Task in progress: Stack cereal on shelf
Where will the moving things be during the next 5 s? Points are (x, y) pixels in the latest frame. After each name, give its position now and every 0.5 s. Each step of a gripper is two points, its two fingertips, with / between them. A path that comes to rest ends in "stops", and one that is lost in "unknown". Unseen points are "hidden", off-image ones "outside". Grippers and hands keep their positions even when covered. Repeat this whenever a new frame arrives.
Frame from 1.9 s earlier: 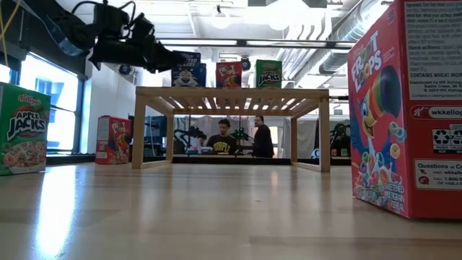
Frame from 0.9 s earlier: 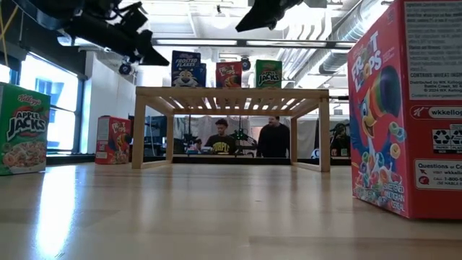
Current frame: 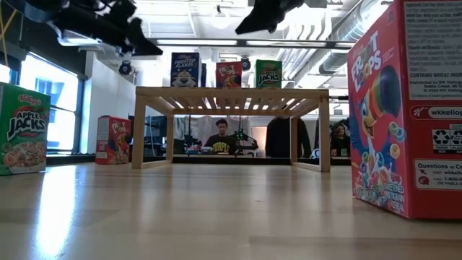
robot's left gripper: (164, 52)/(164, 52) (174, 71)/(174, 71) (180, 81)/(180, 81) (181, 80)/(181, 80) (190, 80)/(190, 80) (173, 72)/(173, 72) (176, 81)/(176, 81) (169, 76)/(169, 76) (127, 72)/(127, 72) (116, 100)/(123, 102) (105, 113)/(115, 117)
robot's right gripper: (235, 39)/(235, 39) (224, 48)/(224, 48) (224, 48)/(224, 48) (224, 48)/(224, 48) (224, 47)/(224, 47) (225, 50)/(225, 50) (225, 50)/(225, 50) (230, 55)/(230, 55) (232, 63)/(232, 63) (234, 49)/(234, 49) (234, 49)/(234, 49)

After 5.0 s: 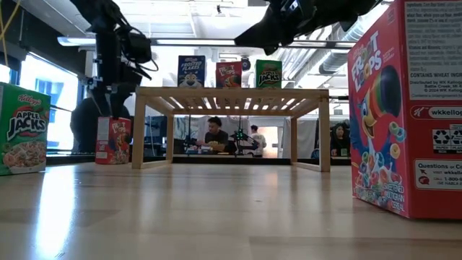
red Froot Loops box: (113, 140) (112, 140) (115, 122) (132, 73) (148, 24) (194, 41) (212, 58) (213, 60) (214, 62) stops
robot's left gripper: (105, 113)/(115, 117) (105, 121)/(114, 125) (109, 104)/(114, 105) (111, 33)/(114, 31) (135, 10)/(133, 4) (183, 27)/(180, 24) (201, 43)/(199, 41) (203, 42)/(202, 41) (213, 41)/(212, 40) (204, 10)/(202, 1) (182, 19)/(181, 10)
robot's right gripper: (234, 49)/(234, 49) (234, 49)/(234, 49) (234, 49)/(234, 49) (234, 49)/(234, 49) (234, 49)/(234, 49) (244, 32)/(244, 32) (245, 32)/(245, 32) (245, 33)/(245, 33) (244, 36)/(244, 37) (240, 18)/(241, 27) (220, 30)/(224, 38)

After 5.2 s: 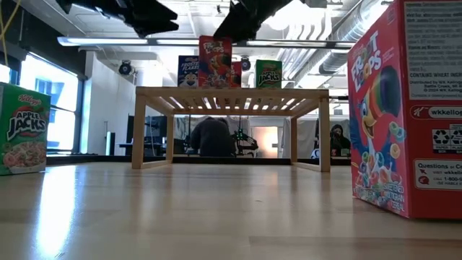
red Froot Loops box: (214, 64) (214, 63) (219, 63) (229, 64) (228, 68) (228, 72) stops
robot's left gripper: (179, 27)/(177, 18) (177, 35)/(176, 26) (176, 55)/(176, 46) (176, 55)/(176, 45) (176, 53)/(176, 44) (176, 54)/(176, 45) (175, 55)/(176, 49) (175, 54)/(175, 54) stops
robot's right gripper: (215, 42)/(219, 49) (216, 52)/(219, 59) (216, 46)/(217, 51) (233, 55)/(234, 58) (229, 60)/(230, 63) (227, 58)/(229, 62) (240, 17)/(241, 18) (226, 56)/(226, 57) (227, 74)/(227, 74) (229, 89)/(229, 89) (232, 91)/(232, 91)

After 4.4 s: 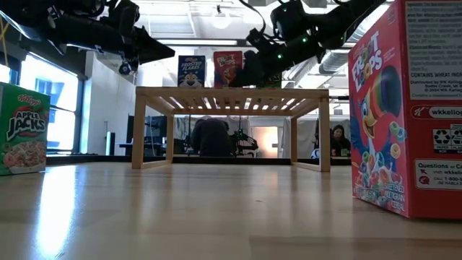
robot's left gripper: (175, 53)/(175, 53) (175, 53)/(175, 53) (175, 54)/(175, 54) (175, 55)/(175, 55) (174, 56)/(174, 56) (171, 68)/(171, 68) (171, 71)/(171, 71) (170, 76)/(170, 76) (166, 84)/(166, 84) stops
robot's right gripper: (230, 90)/(230, 90) (232, 91)/(232, 91) (224, 83)/(224, 83) (220, 86)/(220, 86) (222, 84)/(222, 84) (232, 62)/(232, 62) (281, 51)/(281, 51) outside outside outside outside

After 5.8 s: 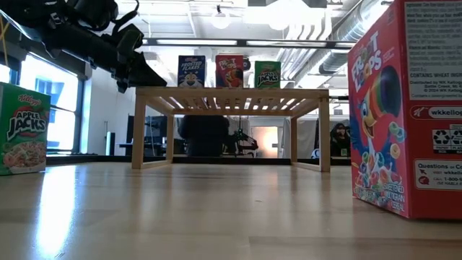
green Apple Jacks box: hidden (383, 18) (324, 32) (284, 55) (280, 67) (275, 69) (274, 70) (273, 71) (271, 72) stops
robot's left gripper: (166, 85)/(166, 85) (166, 85)/(166, 85) (168, 80)/(168, 80) (168, 79)/(168, 79) (169, 77)/(169, 77) (169, 78)/(169, 78) (169, 78)/(169, 78) (171, 72)/(171, 72) stops
robot's right gripper: outside outside (306, 6)/(299, 17) (292, 49)/(289, 53) (277, 60)/(275, 62) (266, 51)/(265, 52) (285, 34)/(285, 35) (278, 74)/(278, 74) (273, 90)/(273, 90) (267, 82)/(267, 82) (267, 73)/(267, 73)

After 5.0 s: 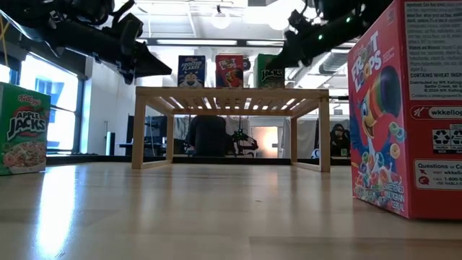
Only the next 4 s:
robot's left gripper: (171, 72)/(171, 71) (172, 70)/(172, 70) (171, 72)/(171, 72) (171, 74)/(171, 74) (170, 75)/(170, 75) (169, 79)/(169, 79) (163, 74)/(163, 74) (142, 63)/(142, 63) (59, 73)/(72, 68)
robot's right gripper: (267, 73)/(267, 73) (259, 69)/(259, 69) (256, 75)/(256, 75) (256, 74)/(256, 74) (257, 74)/(257, 74) (255, 61)/(255, 61) (247, 39)/(247, 39) (277, 30)/(277, 30) (279, 37)/(279, 37)

